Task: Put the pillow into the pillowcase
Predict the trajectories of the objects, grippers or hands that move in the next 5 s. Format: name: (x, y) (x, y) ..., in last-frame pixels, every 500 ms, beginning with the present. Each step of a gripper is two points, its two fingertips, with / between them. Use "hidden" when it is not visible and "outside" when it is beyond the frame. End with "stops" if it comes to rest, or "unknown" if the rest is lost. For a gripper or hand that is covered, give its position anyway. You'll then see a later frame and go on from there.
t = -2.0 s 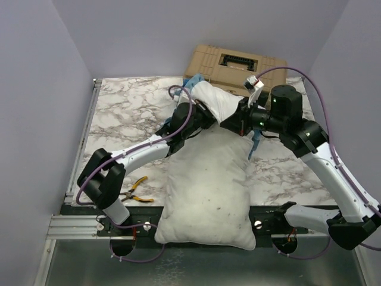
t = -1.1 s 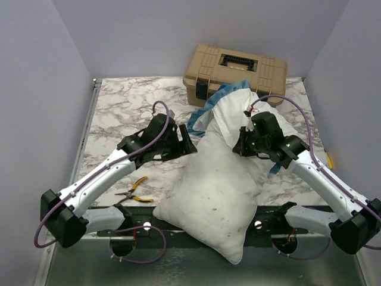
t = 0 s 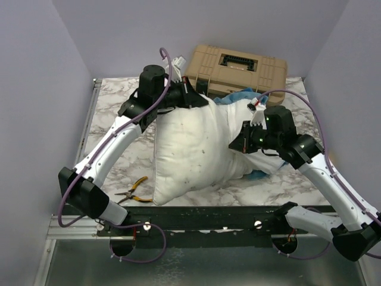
white pillow: (201, 146) (199, 156) (195, 156) (191, 155) (208, 142) (208, 142) (205, 145) (206, 143) (217, 122) (227, 104) (230, 100)
blue and white patterned pillowcase: (253, 132) (247, 138) (249, 141) (250, 144) (247, 146) (249, 147) (249, 147) (248, 146) (258, 146) (263, 147) (263, 148)
robot's left gripper: (207, 102)/(207, 102) (194, 124)/(194, 124) (153, 108)/(173, 105) (144, 166)/(161, 162) (211, 130)/(211, 130) (204, 133)/(204, 133) (195, 133)/(195, 133) (192, 130)/(195, 128) (137, 95)/(154, 84) (173, 155)/(186, 143) (210, 160)/(218, 154)
robot's right gripper: (229, 146)/(229, 146) (205, 136)/(205, 136) (211, 127)/(211, 127) (214, 138)/(214, 138) (207, 129)/(207, 129) (216, 123)/(232, 122) (197, 143)/(210, 142) (188, 143)/(188, 143) (216, 102)/(216, 102) (241, 75)/(241, 75) (244, 74)/(244, 74)

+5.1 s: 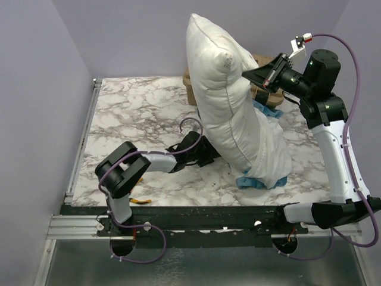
white pillow: (230, 100) (232, 98) (231, 97) (231, 98) (231, 98) (231, 98) (214, 96) (199, 66) (199, 124) (202, 131) (204, 139)
blue and white patterned pillowcase: (263, 148) (262, 148) (255, 150) (245, 152) (245, 152) (244, 152) (216, 147) (144, 111) (125, 131) (129, 132) (133, 132)
robot's left gripper: (214, 159)/(221, 154) (224, 155)/(229, 150) (219, 148)/(219, 148) (189, 143)/(199, 138) (198, 156)/(207, 151) (201, 149)/(201, 149) (180, 117)/(180, 117) (176, 28)/(176, 28) (197, 105)/(197, 105) (186, 121)/(186, 121) (187, 120)/(187, 120)
robot's right gripper: (245, 74)/(245, 74) (248, 71)/(248, 71) (249, 72)/(249, 72) (250, 74)/(250, 74) (250, 74)/(250, 74) (250, 75)/(250, 75) (239, 83)/(239, 83) (218, 69)/(218, 69) (219, 142)/(224, 143) (253, 122)/(272, 126) (257, 135)/(272, 148)

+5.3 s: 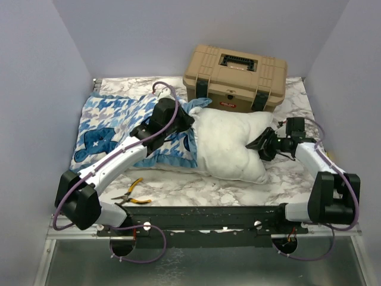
white pillow: (205, 143) (207, 138) (209, 133) (211, 130) (207, 131) (208, 132) (215, 131) (217, 135) (213, 140) (211, 139) (211, 136)
blue and white patterned pillowcase: (136, 132) (159, 137) (176, 139) (170, 136) (165, 135) (170, 132) (189, 128) (184, 134) (170, 133) (165, 131) (164, 130)
robot's left gripper: (194, 120)/(194, 120) (258, 133)/(258, 133) (228, 122)/(228, 122) (217, 108)/(229, 108) (190, 122)/(213, 125) (200, 130)/(200, 130) (256, 110)/(256, 110) (248, 123)/(248, 123) (223, 113)/(245, 122) (211, 96)/(233, 102) (209, 114)/(209, 115)
robot's right gripper: (246, 148)/(251, 154) (228, 142)/(228, 142) (232, 130)/(232, 130) (233, 114)/(233, 114) (231, 119)/(231, 119) (231, 120)/(231, 120) (235, 113)/(235, 113) (238, 115)/(238, 115) (237, 138)/(237, 138) (236, 142)/(236, 142) (235, 143)/(235, 143)

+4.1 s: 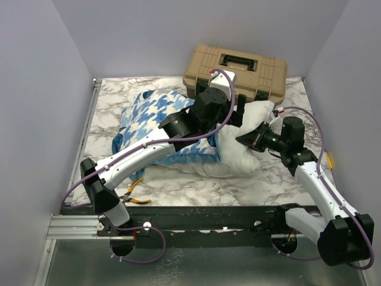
white pillow: (211, 141) (211, 138) (211, 136) (219, 130) (238, 119) (257, 109) (279, 104) (268, 114) (218, 133) (201, 132) (193, 136)
blue and white patterned pillowcase: (166, 131) (165, 130) (164, 130) (171, 132) (190, 140) (209, 145) (227, 141) (233, 151) (222, 173) (225, 171) (227, 165)
robot's left gripper: (219, 103)/(242, 110) (206, 102)/(226, 109) (213, 115)/(213, 115) (252, 82)/(252, 82) (282, 36)/(282, 36) (249, 82)/(249, 82) (299, 48)/(299, 48) (244, 111)/(244, 111) (170, 145)/(180, 140) (134, 138)/(152, 130) (106, 137)/(127, 128)
robot's right gripper: (237, 139)/(237, 139) (235, 143)/(235, 143) (235, 143)/(235, 143) (240, 95)/(240, 95) (267, 57)/(267, 57) (240, 75)/(240, 75) (277, 47)/(277, 47) (226, 84)/(226, 84) (163, 116)/(166, 116) (164, 93)/(169, 90) (229, 118)/(246, 119)

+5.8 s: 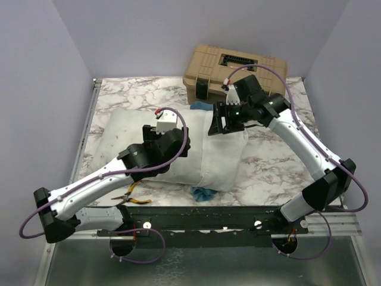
white pillow: (173, 148) (186, 142) (199, 137) (191, 140) (179, 146) (171, 149) (175, 145) (187, 144) (199, 148) (199, 151) (201, 151)
blue and white patterned pillowcase: (221, 154) (226, 135) (231, 117) (235, 128) (239, 147) (240, 159) (238, 156) (239, 147) (252, 149) (253, 148) (253, 145)
robot's left gripper: (157, 140)/(181, 142) (165, 149)/(172, 149) (192, 132)/(192, 132) (184, 128)/(184, 128) (166, 137)/(186, 138) (152, 164)/(171, 165) (179, 156)/(179, 156) (206, 149)/(206, 149) (214, 157)/(214, 157) (220, 163)/(220, 163) (221, 162)/(221, 162)
robot's right gripper: (209, 134)/(222, 132) (206, 139)/(206, 139) (188, 105)/(188, 105) (191, 129)/(191, 129) (200, 132)/(216, 128) (193, 156)/(204, 155) (192, 153)/(192, 153) (191, 135)/(191, 135) (202, 125)/(217, 124) (222, 114)/(237, 111) (233, 112)/(233, 112)

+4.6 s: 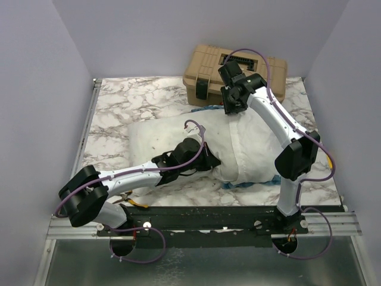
white pillow: (199, 151) (201, 151) (201, 167) (196, 170) (199, 167) (199, 159) (209, 139) (202, 120) (185, 130) (179, 126) (177, 119)
blue and white patterned pillowcase: (253, 148) (253, 144) (243, 138) (247, 138) (244, 132) (222, 107) (222, 80) (209, 65) (201, 72) (194, 69) (190, 65)
robot's left gripper: (221, 163)/(221, 163) (223, 162)/(223, 162) (227, 156)/(232, 156) (195, 118)/(212, 117) (210, 136)/(210, 136) (212, 118)/(212, 118) (223, 93)/(223, 93) (208, 79)/(208, 79) (192, 91)/(192, 91) (158, 89)/(158, 89) (162, 88)/(162, 88)
robot's right gripper: (230, 113)/(236, 111) (226, 107)/(226, 107) (207, 124)/(207, 124) (207, 120)/(207, 120) (199, 111)/(199, 111) (194, 112)/(194, 112) (191, 104)/(191, 104) (192, 102)/(192, 102) (184, 106)/(184, 106) (196, 109)/(215, 104) (234, 105)/(250, 104)

